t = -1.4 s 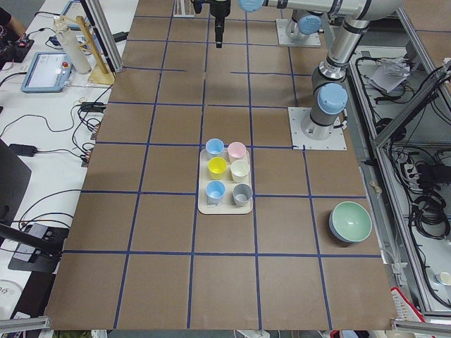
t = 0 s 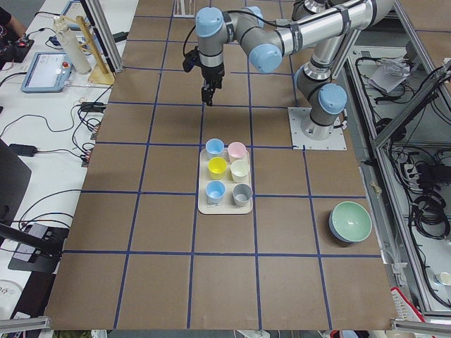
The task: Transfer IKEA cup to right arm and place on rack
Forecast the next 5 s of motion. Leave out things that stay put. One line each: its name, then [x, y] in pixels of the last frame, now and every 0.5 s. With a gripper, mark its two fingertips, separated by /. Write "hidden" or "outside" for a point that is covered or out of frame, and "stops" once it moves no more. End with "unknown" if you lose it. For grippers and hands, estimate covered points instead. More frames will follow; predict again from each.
robot's left gripper: [211, 106]/[219, 90] [206, 140]/[219, 126] [203, 156]/[217, 142] [204, 160]/[216, 147] [208, 156]/[210, 154] [205, 145]/[206, 145] [212, 107]/[212, 107] [216, 59]/[217, 58] [215, 17]/[215, 16] outside outside

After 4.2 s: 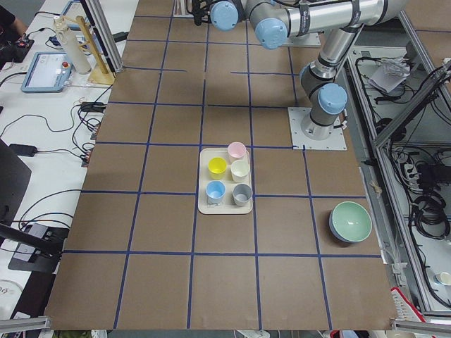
robot's left gripper: [216, 5]/[216, 4] outside outside outside outside outside outside outside outside [228, 11]/outside [227, 45]/[223, 25]

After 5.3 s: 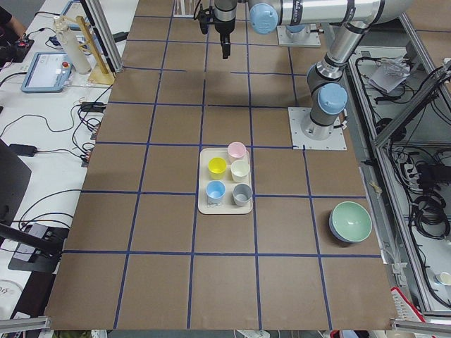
robot's left gripper: [225, 59]/[222, 42] [220, 63]/[218, 50] [214, 59]/[214, 46] stops

